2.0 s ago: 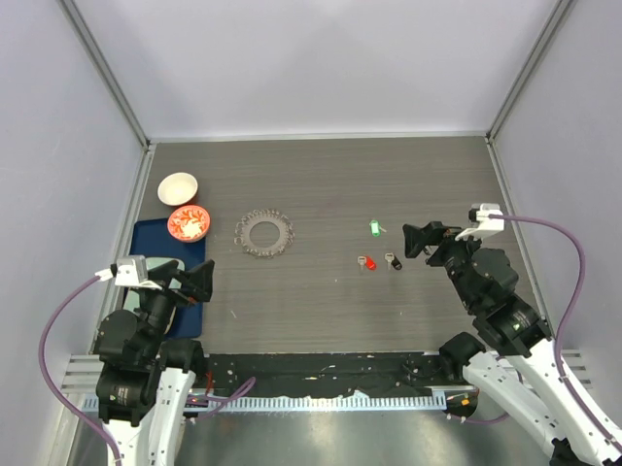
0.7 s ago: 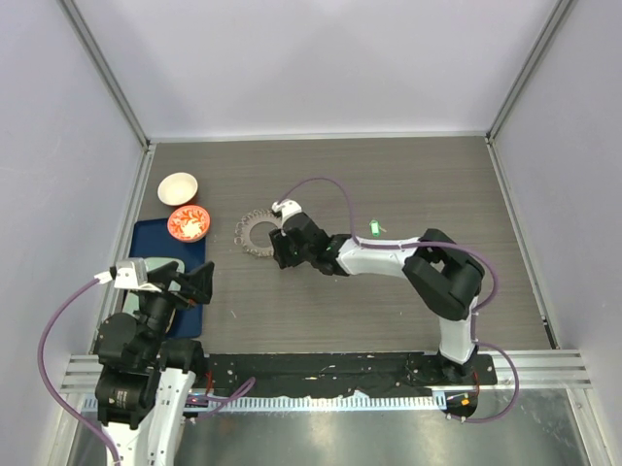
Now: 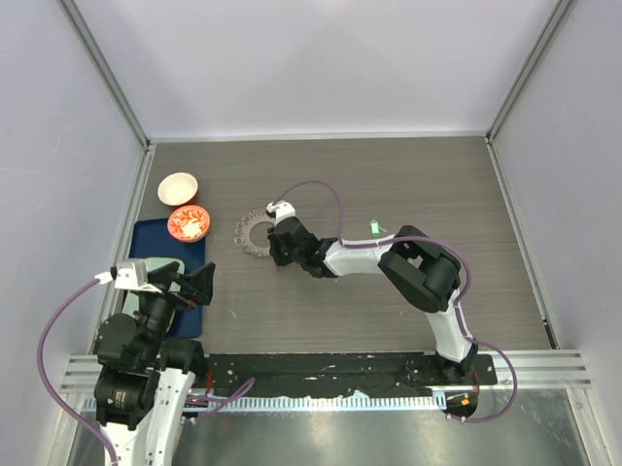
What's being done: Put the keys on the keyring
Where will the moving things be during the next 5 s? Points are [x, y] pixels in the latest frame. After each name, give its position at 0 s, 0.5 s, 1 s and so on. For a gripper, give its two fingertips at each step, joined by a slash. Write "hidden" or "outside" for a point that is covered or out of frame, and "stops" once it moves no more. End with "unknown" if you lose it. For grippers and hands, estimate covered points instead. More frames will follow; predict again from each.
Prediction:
metal disc with keyrings: [264, 233] [274, 254] [283, 276] [288, 286] stops
robot's right gripper: [272, 253]/[274, 252] [285, 266]/[285, 266] [301, 302]/[301, 302] [304, 302]/[310, 296] [299, 296]/[307, 289] [306, 305]/[311, 299] [303, 302]/[307, 298] stops

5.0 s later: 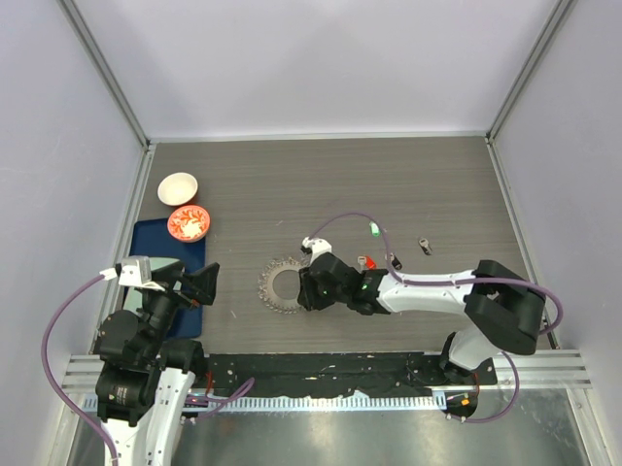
metal disc with keyrings: [287, 284] [287, 284] [288, 284] [289, 284] [291, 284] [294, 284] [297, 290] [301, 295] [298, 305] stops
robot's left gripper: [183, 261]/[216, 262] [183, 261]/[216, 262] [183, 261]/[216, 262] [183, 261]/[216, 262] [191, 259]/[223, 262] [227, 247]/[253, 261] [261, 259]/[272, 282] [289, 269]/[293, 283] [287, 280]/[290, 293] [293, 288]/[293, 291] [295, 293]/[295, 293]
robot's right gripper: [300, 300]/[307, 297] [301, 304]/[307, 302] [299, 305]/[305, 304] [300, 305]/[306, 304] [302, 300]/[302, 300] [286, 262]/[286, 262] [296, 271]/[296, 271] [302, 288]/[302, 288] stops

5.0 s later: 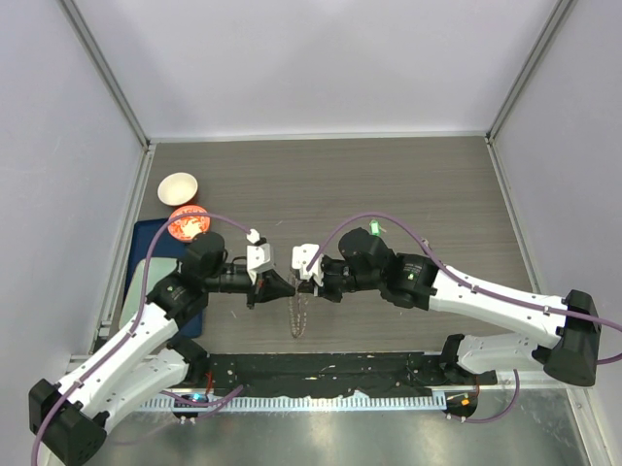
metal disc with keyrings: [297, 306] [298, 312] [298, 314] [297, 309] [297, 300] [297, 295] [297, 296] [303, 296] [302, 288] [302, 291] [299, 294]
robot's left gripper: [295, 293]/[295, 293] [297, 295]/[297, 296] [299, 297]/[299, 297] [297, 289]/[297, 289] [295, 279]/[295, 279] [296, 282]/[296, 283] [297, 283]/[297, 283] [298, 282]/[298, 283] stops
robot's right gripper: [299, 289]/[299, 289] [300, 291]/[300, 291] [299, 293]/[299, 293] [303, 285]/[309, 265] [314, 274]/[322, 259] [314, 270]/[321, 254] [309, 288]/[313, 270] [304, 303]/[304, 285] [304, 317]/[301, 303] [306, 288]/[308, 278] [302, 280]/[304, 272]

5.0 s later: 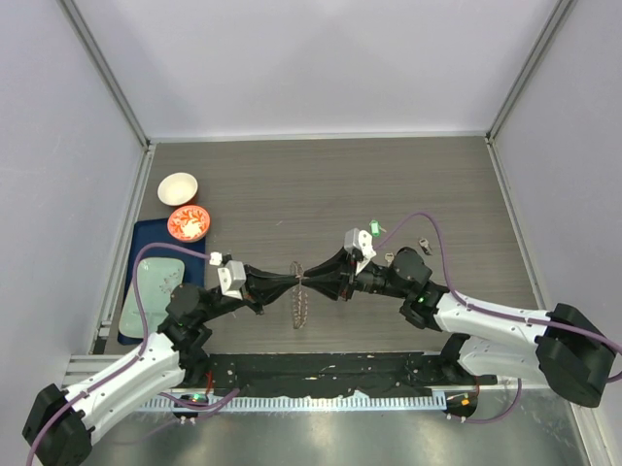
metal disc with keyrings: [298, 294] [298, 294] [301, 295] [298, 293] [306, 289] [309, 292] [310, 302] [314, 304] stops
robot's left gripper: [298, 278]/[298, 278] [298, 279]/[299, 279] [301, 280]/[301, 280] [293, 278]/[297, 289] [280, 279]/[287, 293] [289, 285]/[294, 297] [298, 291]/[301, 301] [298, 289]/[301, 299] [303, 288]/[305, 295] [307, 290]/[308, 295] [310, 293]/[310, 293]
robot's right gripper: [302, 280]/[304, 273] [301, 282]/[302, 276] [302, 282]/[302, 281] [301, 277]/[301, 277] [307, 274]/[307, 274] [314, 282]/[314, 282] [316, 289]/[316, 288] [315, 291]/[315, 291] stops

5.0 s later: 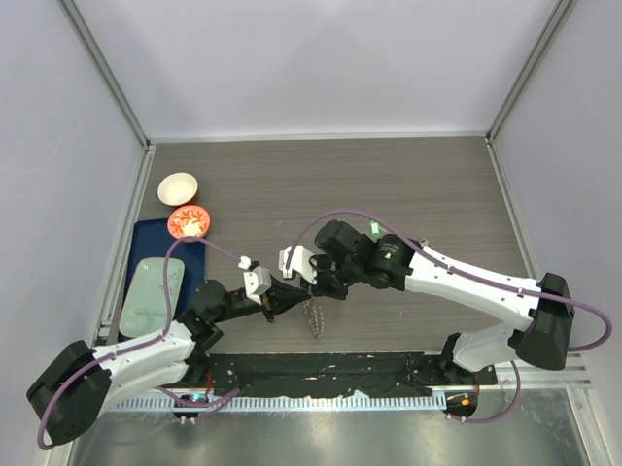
metal disc with keyrings: [312, 308] [308, 299] [302, 294] [298, 293] [298, 292] [303, 293] stops
robot's left gripper: [310, 293]/[310, 293] [305, 285]/[305, 285] [297, 280]/[298, 280] [295, 279]/[296, 279] [292, 277]/[292, 277] [298, 278]/[298, 279] stops
robot's right gripper: [314, 294]/[314, 293] [317, 283]/[323, 267] [314, 286]/[321, 270] [307, 278]/[314, 262] [318, 270]/[334, 251] [303, 282]/[310, 263] [301, 284]/[304, 270] [300, 286]/[302, 273] [301, 286]/[301, 280] stops

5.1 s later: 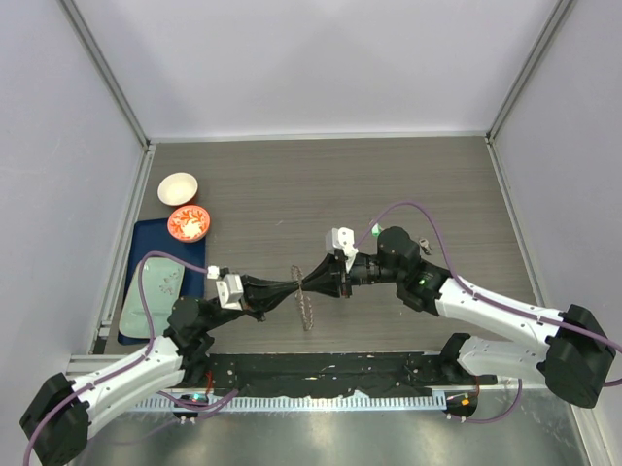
metal disc with keyrings: [302, 297] [301, 298] [304, 295] [309, 297] [309, 305] [308, 308] [309, 312] [307, 312] [306, 312] [304, 306] [302, 301]
robot's left gripper: [297, 284]/[298, 284] [298, 284]/[298, 285] [289, 276]/[293, 286] [294, 281]/[298, 290] [301, 291]/[304, 300] [302, 292]/[304, 302] [302, 292]/[304, 302] [303, 295]/[305, 300] [304, 298]/[304, 298] [302, 292]/[302, 292] [298, 285]/[298, 286]
robot's right gripper: [302, 287]/[302, 282] [301, 284]/[301, 284] [304, 273]/[304, 273] [309, 287]/[309, 287] [311, 289]/[311, 289] [309, 293]/[309, 293] [308, 295]/[308, 295] [308, 297]/[308, 297] [307, 298]/[307, 298] [312, 301]/[314, 276] [352, 258]/[371, 250]

